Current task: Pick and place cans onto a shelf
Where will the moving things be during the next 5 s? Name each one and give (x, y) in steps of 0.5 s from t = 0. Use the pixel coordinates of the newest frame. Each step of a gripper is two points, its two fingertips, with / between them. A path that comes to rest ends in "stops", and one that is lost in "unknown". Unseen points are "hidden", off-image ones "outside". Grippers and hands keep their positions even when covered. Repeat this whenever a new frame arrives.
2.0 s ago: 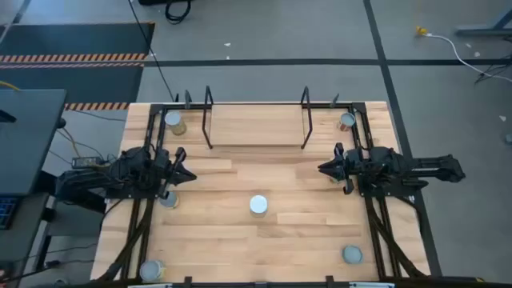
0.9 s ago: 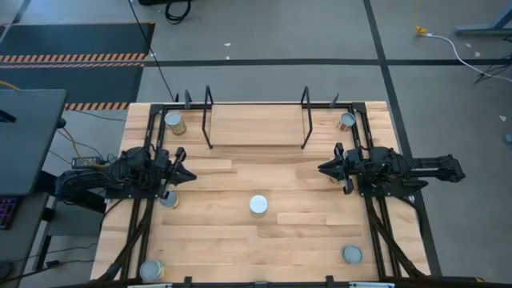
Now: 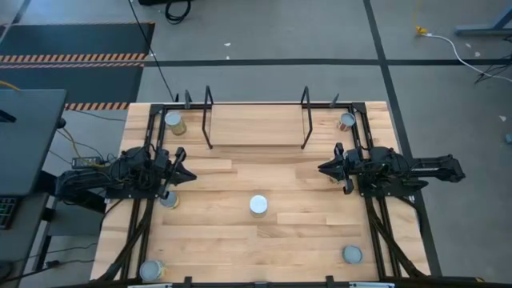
can with pale yellow label: (258, 206) (258, 206) (258, 206) (258, 206) (258, 206) (258, 206) (258, 206) (253, 180) (249, 154) (251, 132) (250, 130)
robot's right gripper: (319, 169)/(318, 166) (318, 167)/(318, 165) (319, 156)/(320, 153) (328, 130)/(328, 128) (274, 180)/(274, 172) (260, 209)/(259, 186) (254, 216)/(254, 194) (258, 217)/(257, 196) (250, 197)/(250, 180) (249, 129)/(258, 116) (245, 133)/(253, 120)

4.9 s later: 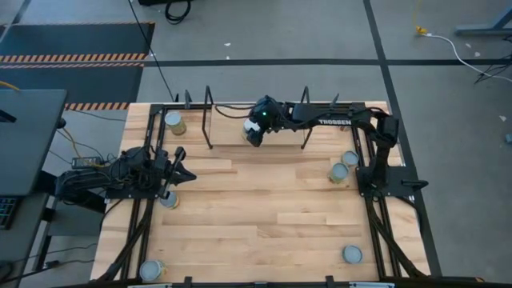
robot's left gripper: (197, 177)/(196, 179) (199, 164)/(199, 166) (198, 160)/(198, 161) (184, 128)/(184, 129) (181, 115)/(183, 115) (177, 112)/(182, 110) (163, 125)/(176, 114) (168, 127)/(180, 114) (170, 126)/(183, 115) (165, 127)/(180, 118) (163, 126)/(177, 117)
robot's right gripper: (246, 131)/(254, 119) (240, 134)/(248, 122) (238, 129)/(249, 115) (241, 101)/(256, 89) (249, 91)/(264, 77) (256, 80)/(269, 66) (258, 82)/(269, 66) (264, 74)/(275, 60) (261, 77)/(272, 63) stops

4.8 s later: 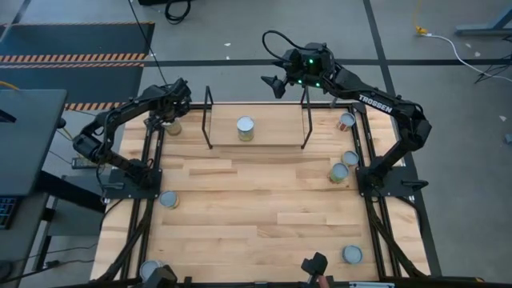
can with yellow-green label: (170, 124) (170, 124) (169, 124) (169, 124) (169, 125) (169, 125) (169, 129) (169, 130) (171, 125) (178, 99) (192, 75)
robot's left gripper: (163, 124)/(178, 116) (159, 125)/(173, 115) (159, 126)/(170, 114) (163, 127)/(173, 114) (161, 126)/(169, 112) (167, 130)/(175, 117) (161, 131)/(171, 118) (160, 132)/(169, 119) (163, 131)/(172, 120) (159, 112)/(173, 103) (173, 66)/(189, 61)
robot's right gripper: (261, 78)/(272, 63) (262, 80)/(272, 65) (262, 81)/(273, 66) (262, 82)/(273, 66) (263, 81)/(274, 66) (265, 87)/(275, 71) (266, 95)/(276, 78) (266, 95)/(276, 78) (267, 93)/(276, 76) (273, 89)/(284, 71) (277, 89)/(290, 71)

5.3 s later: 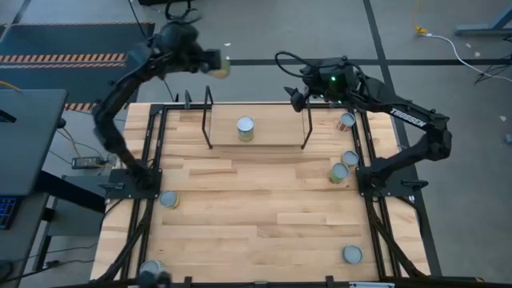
can with yellow-green label: (218, 66) (247, 76) (254, 92) (252, 103) (245, 104) (245, 106) (246, 108) stops
robot's left gripper: (203, 60)/(219, 59) (240, 67)/(255, 67) (250, 87)/(264, 89) (242, 94)/(257, 98) (240, 96)/(255, 102) (241, 99)/(256, 105) (240, 102)/(255, 109) (238, 97)/(253, 104) (244, 101)/(254, 106) (243, 102)/(243, 102) (246, 104)/(246, 104)
robot's right gripper: (285, 88)/(301, 71) (296, 89)/(311, 72) (303, 84)/(318, 69) (291, 91)/(306, 78) (284, 93)/(298, 81) (282, 95)/(297, 82) (281, 97)/(295, 84) stops

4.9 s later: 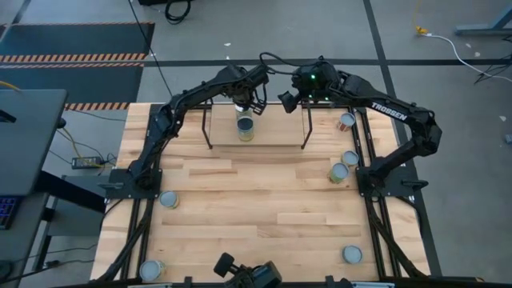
can with green label: (338, 173) (338, 173) (338, 173) (338, 173) (338, 173) (338, 173) (339, 173) (332, 172) (293, 148) (275, 123) (275, 113)
robot's left gripper: (246, 105)/(246, 105) (250, 101)/(250, 102) (249, 93)/(249, 93) (251, 65)/(255, 67) (218, 67)/(235, 77) (182, 102)/(197, 119) (189, 109)/(203, 128) (188, 107)/(203, 126) (190, 97)/(206, 116) (177, 84)/(195, 99) (169, 72)/(190, 83)
robot's right gripper: (278, 96)/(292, 86) (282, 92)/(296, 81) (282, 92)/(296, 81) (291, 110)/(300, 91) (328, 147)/(336, 128) (329, 168)/(345, 155) (331, 176)/(348, 166) (327, 178)/(340, 173) (287, 150)/(297, 141) (271, 126)/(276, 112) (271, 117)/(276, 106)

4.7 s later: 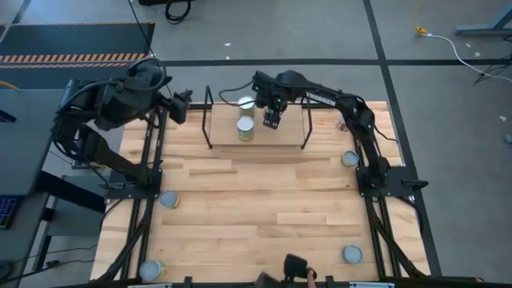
can with green label: (271, 114) (277, 113) (283, 111) (288, 110) stops
robot's left gripper: (173, 78)/(193, 91) (168, 71)/(189, 81) (168, 69)/(189, 80) (169, 69)/(190, 81) (171, 71)/(191, 83) (177, 82)/(195, 95) (183, 168)/(190, 186) (146, 239)/(158, 254) (131, 271)/(134, 278) (127, 277)/(127, 277) (143, 273)/(143, 273)
robot's right gripper: (272, 119)/(276, 106) (270, 117)/(275, 105) (275, 114)/(281, 102) (289, 114)/(294, 101) (288, 117)/(295, 102) (279, 112)/(288, 97) (272, 114)/(286, 98) (284, 125)/(298, 107) (295, 188)/(306, 168) (302, 203)/(315, 186) (292, 210)/(306, 195)

